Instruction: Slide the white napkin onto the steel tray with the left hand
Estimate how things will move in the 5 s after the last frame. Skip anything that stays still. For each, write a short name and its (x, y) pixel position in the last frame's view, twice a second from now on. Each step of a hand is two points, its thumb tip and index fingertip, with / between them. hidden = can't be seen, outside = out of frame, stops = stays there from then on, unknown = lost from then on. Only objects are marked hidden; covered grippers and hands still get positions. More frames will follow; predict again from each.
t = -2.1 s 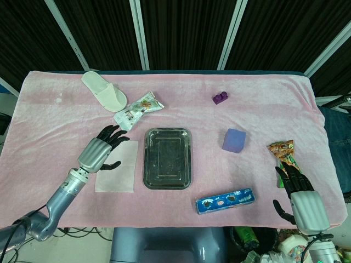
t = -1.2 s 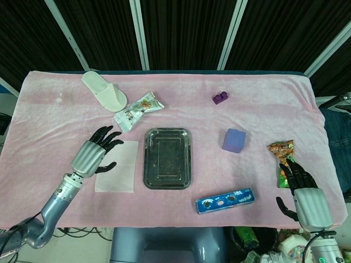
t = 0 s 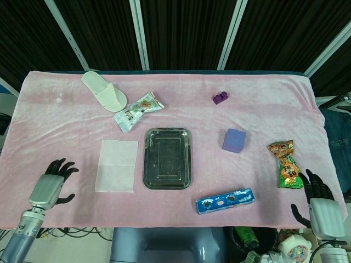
white napkin: (117, 166) (117, 166) (117, 166) (117, 166) (117, 166) (118, 165) (119, 163) (119, 162) (119, 163) (118, 162) (121, 154)
left robot hand: (74, 195)/(78, 170) (88, 198)/(94, 177) (98, 193)/(104, 173) (102, 195)/(107, 175) (100, 192)/(105, 175) (98, 189)/(102, 176) (97, 187)/(100, 178) (96, 185)/(98, 180) (96, 183)/(97, 181) (95, 179)/(96, 177) (97, 166)/(98, 164)

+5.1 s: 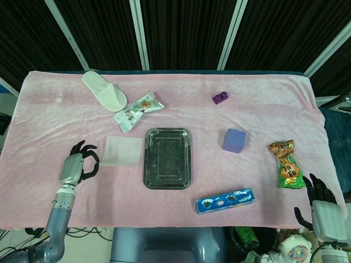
white napkin: (122, 152) (126, 150) (141, 147) (155, 153) (165, 157) (167, 156) (169, 158) (169, 158) (167, 155) (172, 153) (173, 154)
left robot hand: (98, 163)/(99, 161) (110, 159)/(111, 158) (132, 161)/(133, 159) (143, 167)/(144, 165) (146, 169)/(148, 167) (149, 171)/(151, 169) (152, 174)/(153, 172) (152, 174)/(153, 172) (146, 174)/(148, 172) (157, 175)/(157, 173) (158, 177)/(160, 175)

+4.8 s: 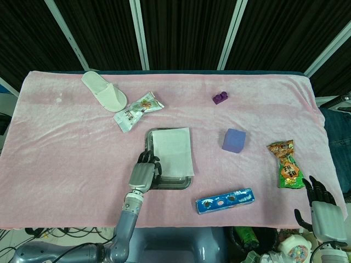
left robot hand: (159, 176)/(160, 174) (157, 179)/(159, 176) (156, 178)/(157, 175) (155, 176)/(156, 174) (157, 179)/(159, 176) (157, 179)/(159, 176) (157, 180)/(159, 175) (158, 185)/(162, 168) (151, 176)/(156, 158) (156, 163)/(164, 146) (163, 162)/(172, 146)

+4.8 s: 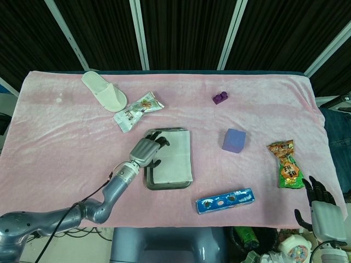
left robot hand: (160, 161)/(169, 145) (166, 164)/(176, 148) (168, 165)/(178, 150) (168, 166)/(178, 152) (168, 167)/(178, 152) (167, 166)/(176, 152) (167, 167)/(176, 152) (166, 167)/(176, 153) stops

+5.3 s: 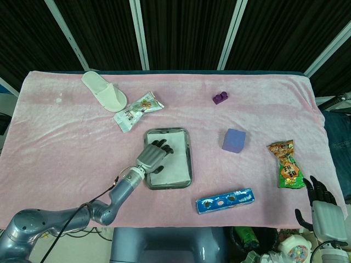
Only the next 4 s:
left robot hand: (163, 167)/(173, 153) (163, 167)/(174, 153) (162, 166)/(173, 152) (163, 166)/(174, 152) (163, 165)/(174, 152) (159, 156)/(171, 140) (99, 153)/(106, 132) (46, 170)/(44, 145) (30, 179)/(24, 153)

